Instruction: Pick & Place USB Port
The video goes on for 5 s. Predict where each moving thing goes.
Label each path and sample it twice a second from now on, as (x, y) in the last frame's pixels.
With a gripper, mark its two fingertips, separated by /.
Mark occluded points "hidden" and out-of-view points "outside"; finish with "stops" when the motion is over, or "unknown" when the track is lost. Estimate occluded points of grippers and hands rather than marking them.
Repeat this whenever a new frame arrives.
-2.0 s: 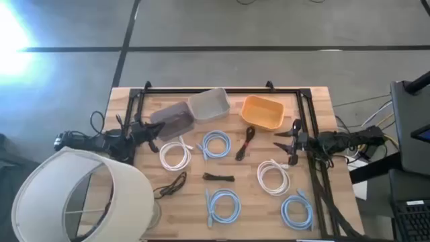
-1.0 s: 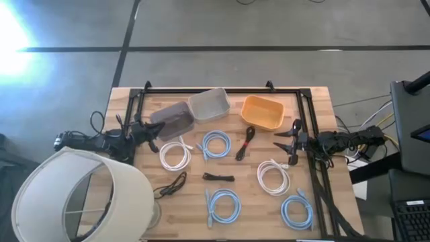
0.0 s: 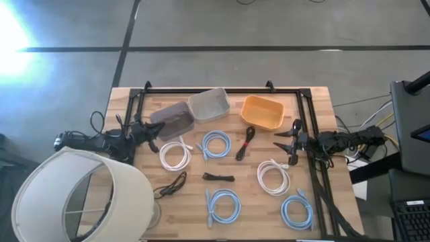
robot's left gripper: (165, 124)/(165, 124) (165, 124)/(165, 124) (165, 124)/(165, 124) (165, 124)/(165, 124) (165, 124)/(165, 124) (165, 124)/(165, 124) (165, 124)/(165, 124) (165, 124)/(165, 124) (166, 126)/(167, 129) (171, 125)/(174, 132) (179, 134)/(181, 142)
robot's right gripper: (273, 143)/(274, 135) (273, 142)/(274, 135) (273, 143)/(274, 135) (273, 142)/(274, 135) (273, 143)/(274, 135) (273, 143)/(274, 135) (274, 142)/(274, 135) (274, 143)/(274, 136) (277, 132)/(279, 125) (272, 133)/(275, 122) (262, 133)/(265, 122)

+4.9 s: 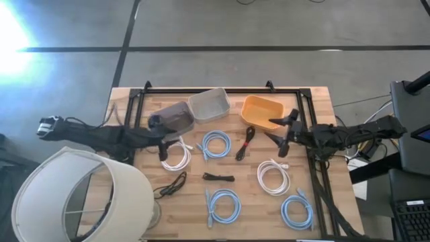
white coiled cable: (175, 155) (175, 155) (175, 155) (179, 161) (182, 166) (183, 167) (185, 160) (184, 132) (178, 117) (169, 113) (167, 115)
robot's left gripper: (177, 131)/(179, 139) (185, 141)/(185, 149) (185, 143)/(185, 151) (185, 143)/(184, 150) (188, 146)/(188, 151) (189, 150)/(188, 158) (189, 151)/(189, 153) (182, 117)/(183, 119) (163, 101)/(165, 103) (156, 107)/(159, 109) (155, 108)/(160, 111)
robot's right gripper: (264, 132)/(268, 121) (254, 136)/(258, 126) (249, 137)/(253, 126) (247, 139)/(251, 129) stops

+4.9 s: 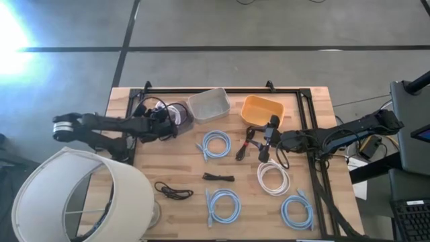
white coiled cable: (273, 177) (273, 177) (273, 177) (273, 177) (272, 177) (267, 174) (243, 152) (236, 148) (235, 147) stops
robot's left gripper: (156, 109)/(159, 111) (157, 106)/(163, 110) (167, 106)/(174, 111) (190, 110)/(195, 116) (192, 112)/(197, 118) (197, 118)/(201, 125) (214, 133)/(216, 138) (226, 143)/(225, 148) (225, 144)/(224, 150) (227, 145)/(226, 151) (228, 142)/(227, 147)
robot's right gripper: (248, 139)/(251, 130) (248, 150)/(250, 140) (263, 161)/(264, 151) (272, 169)/(276, 161) (276, 171)/(279, 164) (268, 162)/(269, 161) (247, 136)/(248, 134) (238, 135)/(239, 133) stops

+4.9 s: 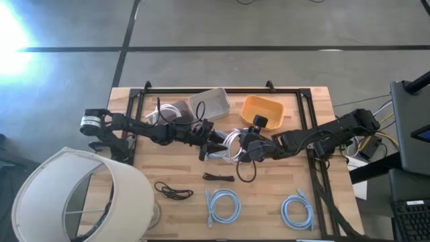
white coiled cable: (235, 145) (234, 143) (228, 138) (208, 124) (188, 110) (176, 108) (169, 113) (169, 118) stops
robot's left gripper: (228, 142)/(227, 147) (230, 142)/(229, 149) (228, 147)/(228, 148) (225, 143)/(225, 144) (199, 119)/(200, 119) (173, 115)/(173, 116) (178, 121)/(179, 122) (180, 123)/(183, 126) (185, 115)/(190, 120) (195, 124)/(199, 129) (194, 124)/(199, 130)
robot's right gripper: (238, 132)/(239, 130) (236, 132)/(237, 130) (235, 133)/(238, 128) (238, 137)/(241, 130) (240, 137)/(243, 129) (240, 137)/(243, 130) (240, 137)/(243, 130) (240, 137)/(243, 130) (238, 141)/(241, 134) (233, 155)/(235, 146) (222, 160)/(223, 151)

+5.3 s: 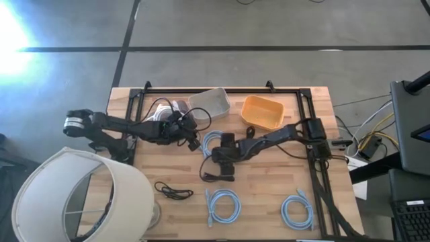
blue coiled cable: (215, 145) (220, 139) (226, 121) (219, 103) (212, 103) (208, 106) stops
robot's left gripper: (194, 124)/(199, 130) (194, 124)/(198, 130) (194, 124)/(198, 130) (194, 124)/(198, 130) (194, 124)/(198, 130) (194, 124)/(198, 130) (194, 124)/(198, 130) (194, 124)/(198, 130) (207, 149)/(208, 157) (222, 171)/(221, 178) (231, 190)/(228, 198)
robot's right gripper: (221, 157)/(221, 149) (221, 155)/(221, 155) (228, 134)/(228, 134) (214, 115)/(214, 114) (208, 114)/(208, 114) (206, 115)/(206, 113) (209, 113)/(211, 108) (226, 121)/(228, 116) (245, 138)/(247, 132) (251, 140)/(253, 136) (252, 140)/(254, 136)

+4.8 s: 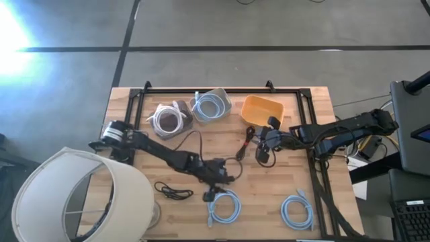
blue coiled cable: (223, 206) (224, 206) (220, 200) (224, 189) (223, 149) (219, 116) (214, 104) stops
black bundled cable: (218, 177) (218, 177) (218, 177) (220, 173) (220, 170) stops
robot's left gripper: (230, 185)/(228, 193) (229, 191)/(227, 199) (229, 191)/(229, 192) (234, 176)/(234, 177) (227, 132)/(227, 133) (216, 94)/(217, 95) (211, 92)/(211, 93) (207, 93)/(209, 95) (205, 89)/(209, 96) (216, 100)/(219, 107) (215, 108)/(217, 114)

